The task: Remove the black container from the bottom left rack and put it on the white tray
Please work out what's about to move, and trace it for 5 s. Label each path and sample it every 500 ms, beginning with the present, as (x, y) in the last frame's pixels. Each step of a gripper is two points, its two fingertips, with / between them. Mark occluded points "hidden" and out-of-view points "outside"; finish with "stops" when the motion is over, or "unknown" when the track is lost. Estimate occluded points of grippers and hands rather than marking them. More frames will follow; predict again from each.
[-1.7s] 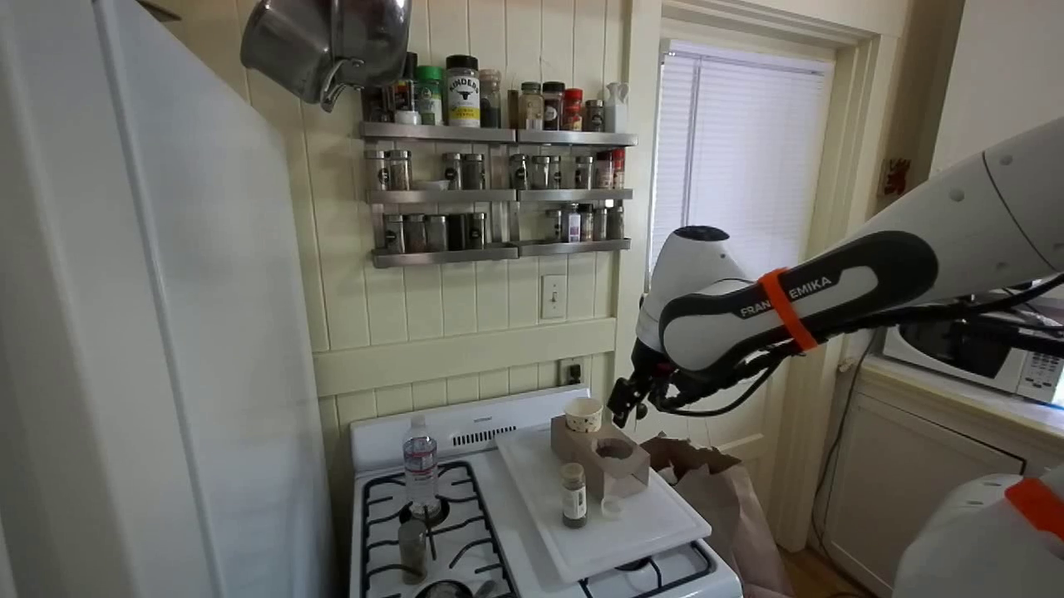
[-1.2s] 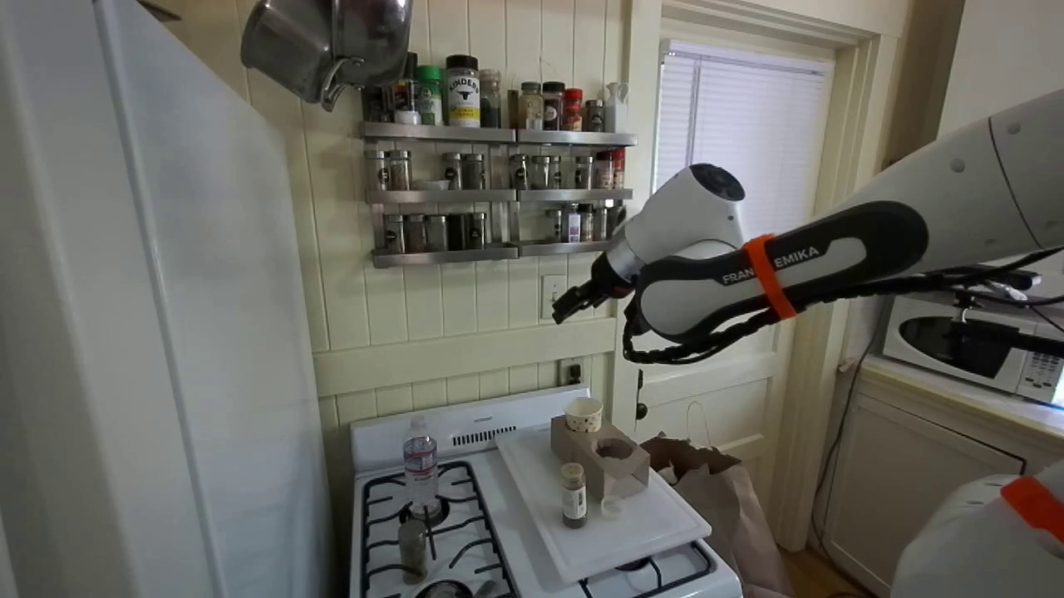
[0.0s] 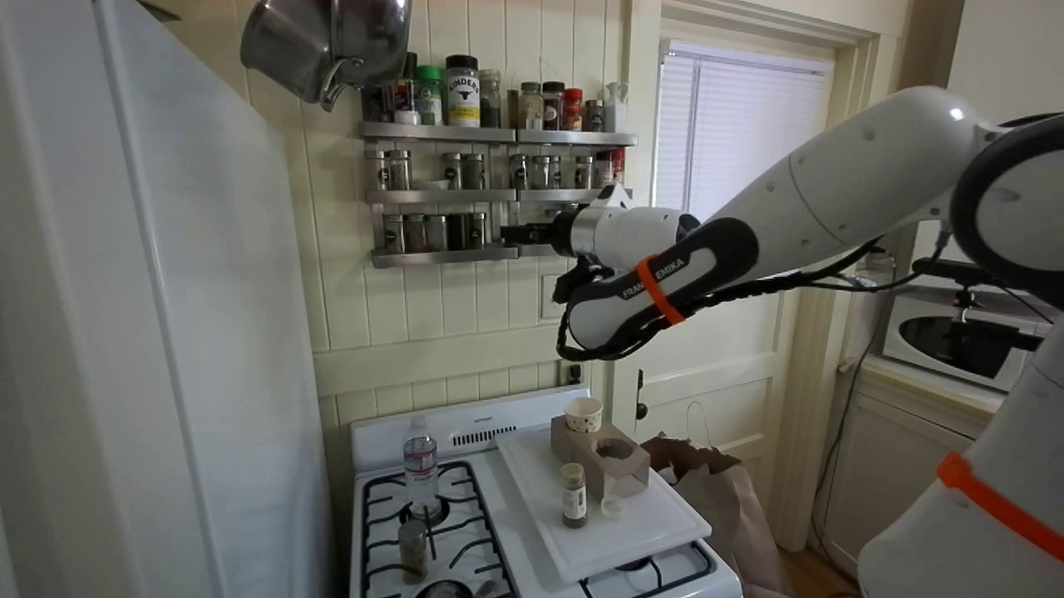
gripper: (537, 230)/(501, 234) (518, 230)/(482, 237) (506, 238)/(471, 245) (494, 234)/(457, 237) (502, 239)/(466, 242) (489, 237)/(453, 238) (491, 236)/(456, 236) (480, 236)/(450, 235) (477, 237)/(447, 237) (473, 233)/(446, 232) (469, 234)/(444, 233)

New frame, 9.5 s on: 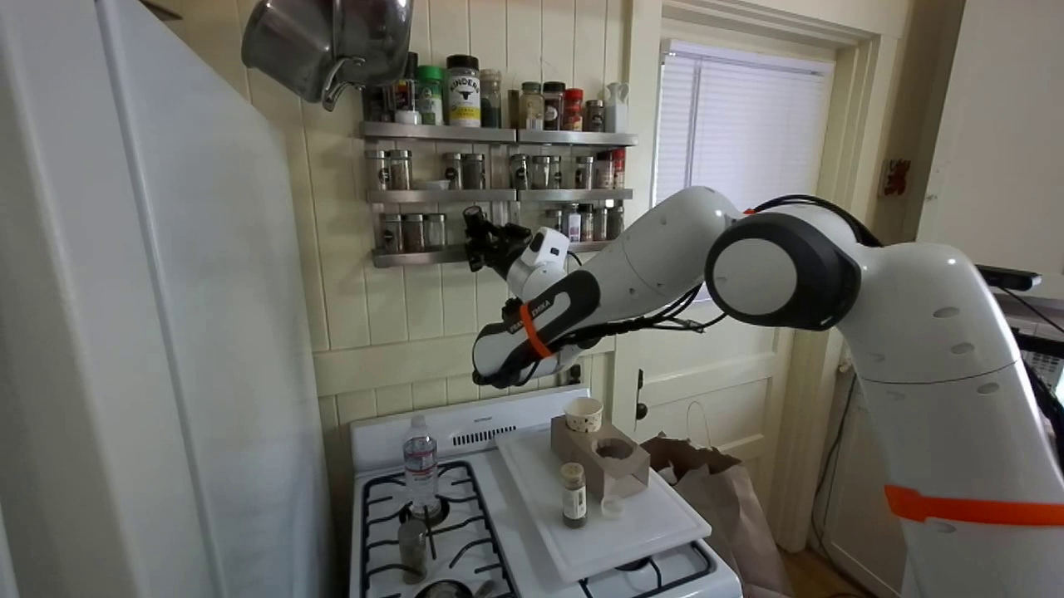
black spice jar: (476, 238) (485, 268) (490, 283) (522, 300) (579, 322) (592, 343) (582, 371) (568, 402) (562, 420) (552, 435) (540, 452)
gripper: (482, 225)/(465, 234) (493, 252)/(474, 258) (499, 284)/(479, 286) (516, 300)/(499, 298) (591, 328)/(576, 329) (596, 340)/(580, 344) (601, 372)/(585, 381) (584, 406)/(566, 412) (575, 423)/(558, 428) (568, 438)/(551, 443) (558, 456)/(541, 462)

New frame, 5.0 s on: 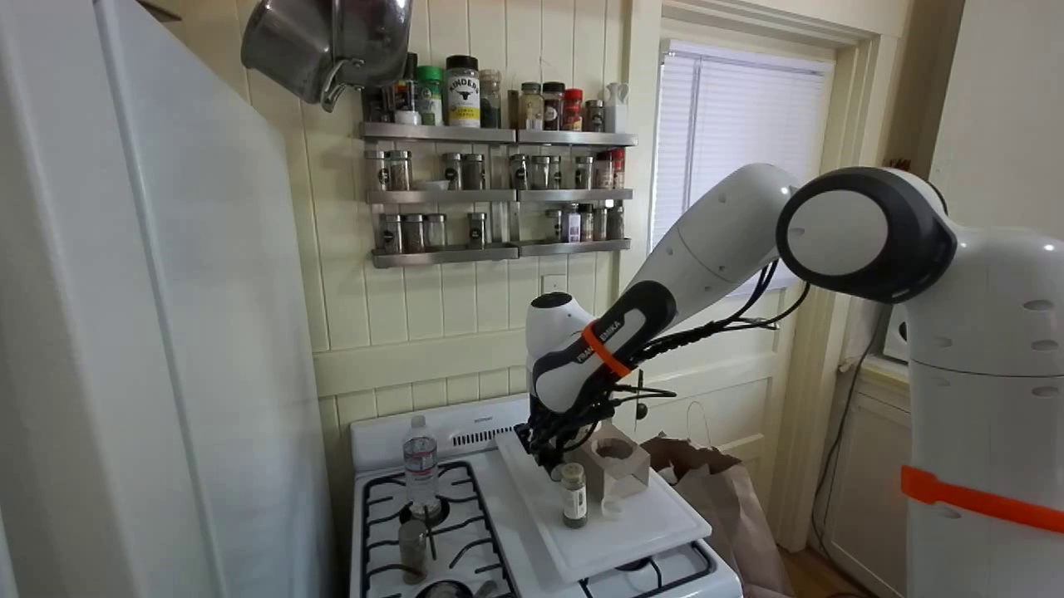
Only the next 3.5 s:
black spice jar: (540, 452) (535, 459) (528, 466) (526, 469) (526, 474) stops
gripper: (558, 456)/(541, 462) (553, 461)/(535, 467) (545, 471)/(527, 477) (542, 474)/(524, 480) (542, 474)/(523, 480) (552, 466)/(514, 478) (551, 458)/(512, 469) (550, 437)/(510, 449)

